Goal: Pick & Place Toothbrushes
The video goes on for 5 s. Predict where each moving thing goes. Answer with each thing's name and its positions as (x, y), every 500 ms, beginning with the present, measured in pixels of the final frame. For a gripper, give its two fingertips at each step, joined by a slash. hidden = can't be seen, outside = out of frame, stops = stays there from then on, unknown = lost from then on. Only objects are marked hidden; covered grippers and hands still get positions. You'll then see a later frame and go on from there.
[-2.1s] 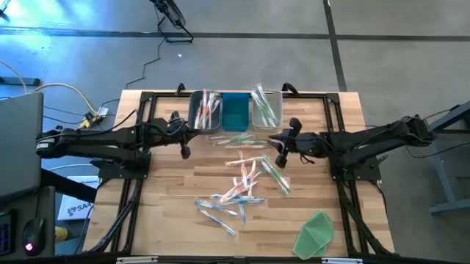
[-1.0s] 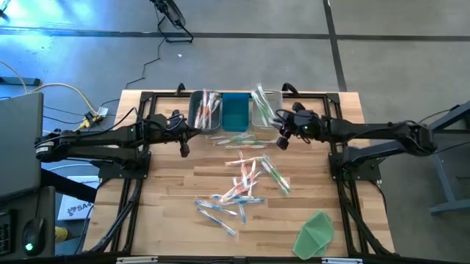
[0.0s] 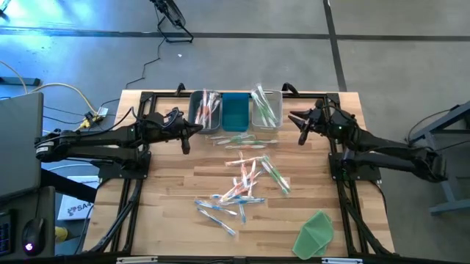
robot's left gripper: (203, 126)/(203, 126) (207, 126)/(207, 126) (216, 129)/(216, 129) (217, 131)/(217, 131) (219, 136)/(219, 136) (219, 137)/(219, 137) (219, 137)/(220, 138) (224, 135)/(226, 141) (228, 139)/(230, 145) (233, 152)/(235, 158) (236, 158)/(238, 164)

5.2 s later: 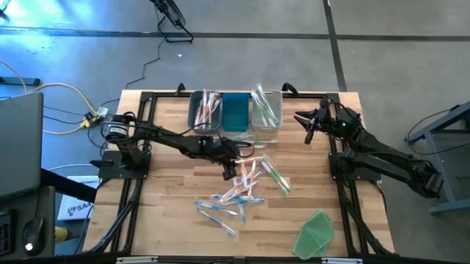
wrapped orange toothbrush: (245, 161) (245, 161) (245, 161) (245, 161) (246, 158) (247, 154) (249, 152) (234, 138) (218, 120) (204, 104) (200, 102)
robot's left gripper: (237, 158)/(239, 164) (235, 159)/(237, 165) (235, 161)/(237, 167) (235, 161)/(237, 167) (236, 164)/(236, 166) (235, 161)/(235, 162) (233, 158)/(233, 158) (214, 148)/(215, 149) (202, 113)/(203, 113) (192, 116)/(193, 116) (197, 116)/(198, 116)

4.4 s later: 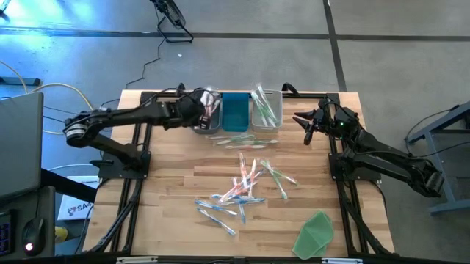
robot's left gripper: (196, 116)/(197, 116) (194, 114)/(196, 114) (198, 118)/(199, 118) (200, 119)/(201, 119) (200, 119)/(202, 119) (197, 117)/(203, 117) (194, 111)/(199, 111) (199, 104)/(204, 104) (202, 108)/(207, 109) (198, 112)/(202, 113) (202, 102)/(207, 103)

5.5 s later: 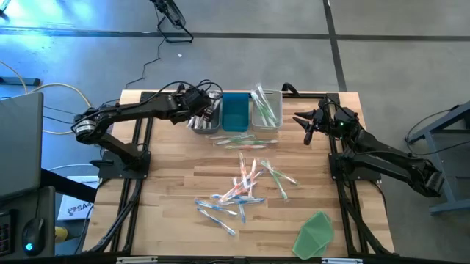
robot's left gripper: (195, 102)/(200, 104) (202, 112)/(203, 113) (198, 117)/(198, 117) (205, 120)/(205, 120) (205, 120)/(205, 120) (196, 122)/(196, 122) (193, 129)/(193, 129) (191, 135)/(191, 135) (192, 138)/(192, 138) stops
robot's right gripper: (293, 117)/(294, 114) (293, 117)/(294, 114) (293, 117)/(294, 114) (293, 117)/(294, 114) (293, 117)/(294, 114) (292, 115)/(293, 113) (283, 129)/(283, 128) (273, 146)/(273, 146) (272, 167)/(272, 167) (278, 170)/(279, 166) (279, 173)/(281, 167)

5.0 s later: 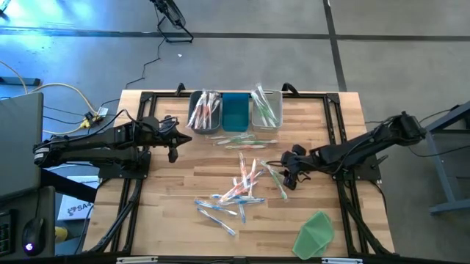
wrapped green toothbrush: (279, 172) (280, 173) (280, 174) (279, 170) (277, 160) (272, 131) (264, 109) (261, 103) (261, 105) stops
robot's right gripper: (279, 173)/(281, 167) (279, 177)/(281, 171) (280, 175)/(280, 173) (280, 175)/(280, 174) (277, 164)/(277, 163) (271, 133)/(272, 132) (266, 108)/(267, 107) (259, 103)/(259, 103) (264, 104)/(264, 104) (261, 106)/(266, 103) (263, 105)/(268, 101)

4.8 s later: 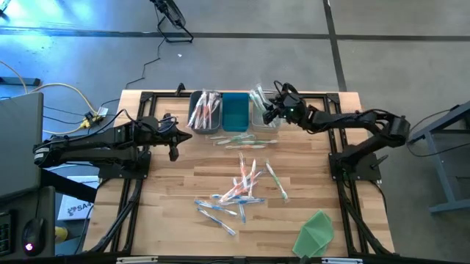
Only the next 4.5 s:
robot's left gripper: (192, 136)/(192, 136) (192, 136)/(192, 136) (191, 136)/(191, 136) (191, 137)/(191, 137) (193, 133)/(193, 133) (194, 133)/(194, 133) (196, 139)/(196, 139) (205, 153)/(205, 153) (210, 164)/(210, 164) (220, 172)/(220, 172)
robot's right gripper: (263, 104)/(268, 100) (261, 110)/(265, 106) (262, 111)/(263, 110) (272, 113)/(272, 112) (273, 120)/(273, 120) (270, 140)/(270, 140) (270, 147)/(270, 147) (271, 148)/(271, 148) stops

